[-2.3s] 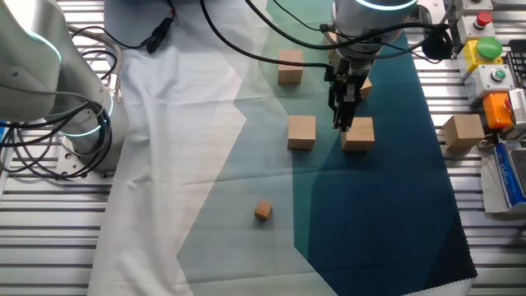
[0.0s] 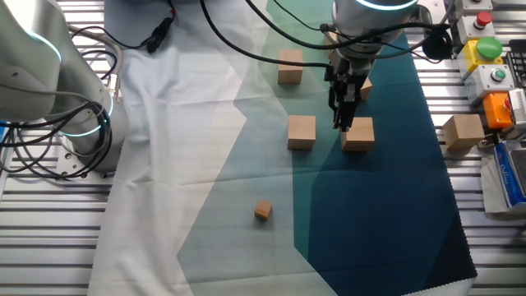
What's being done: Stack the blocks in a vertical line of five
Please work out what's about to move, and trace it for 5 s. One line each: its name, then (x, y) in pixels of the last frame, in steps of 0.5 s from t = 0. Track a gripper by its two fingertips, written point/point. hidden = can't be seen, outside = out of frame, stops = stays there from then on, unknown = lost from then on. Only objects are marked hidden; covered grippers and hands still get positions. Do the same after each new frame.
gripper: (335, 82)/(338, 125) (334, 84)/(338, 125) (335, 97)/(336, 116) (335, 107)/(335, 107) (335, 107)/(335, 107) (334, 106)/(334, 106) (338, 93)/(338, 93) (336, 94)/(336, 94) (336, 94)/(336, 94) (336, 93)/(337, 95) (317, 68)/(324, 84)

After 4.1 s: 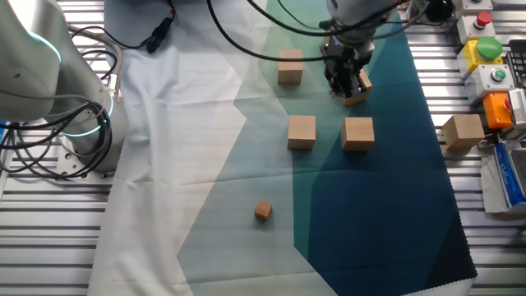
gripper: (335, 94)/(335, 94) (335, 92)/(337, 94) (315, 64)/(322, 82) (309, 55)/(313, 80) (308, 57)/(312, 80) (307, 62)/(313, 78) (292, 47)/(305, 74) (292, 40)/(300, 70) stops

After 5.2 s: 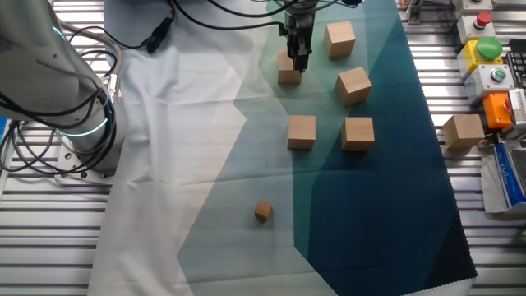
large wooden cube: (290, 67) (290, 67) (290, 67) (291, 68) (291, 60) (299, 64) (305, 77) (309, 91) (312, 104) (310, 115) (309, 121)
gripper: (293, 45)/(298, 71) (291, 46)/(294, 72) (289, 49)/(289, 83) (291, 59)/(292, 84) (291, 53)/(292, 74) (301, 57)/(302, 79) (311, 66)/(314, 89) (313, 84)/(317, 108) (311, 97)/(316, 120) (310, 107)/(316, 130) (310, 111)/(315, 134)

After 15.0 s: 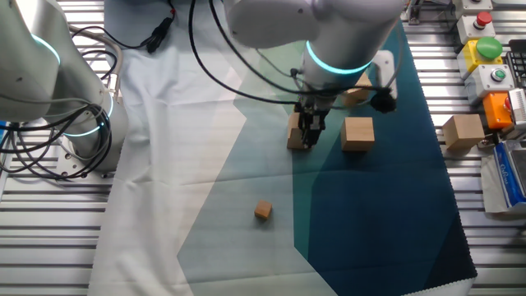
gripper: (305, 107)/(305, 139) (314, 102)/(316, 135) (332, 97)/(335, 130) (344, 98)/(348, 130) (342, 101)/(346, 127) (340, 103)/(344, 127) (339, 99)/(347, 130) (339, 104)/(345, 127) (344, 111)/(350, 134) (348, 117)/(353, 141) (356, 117)/(360, 141)

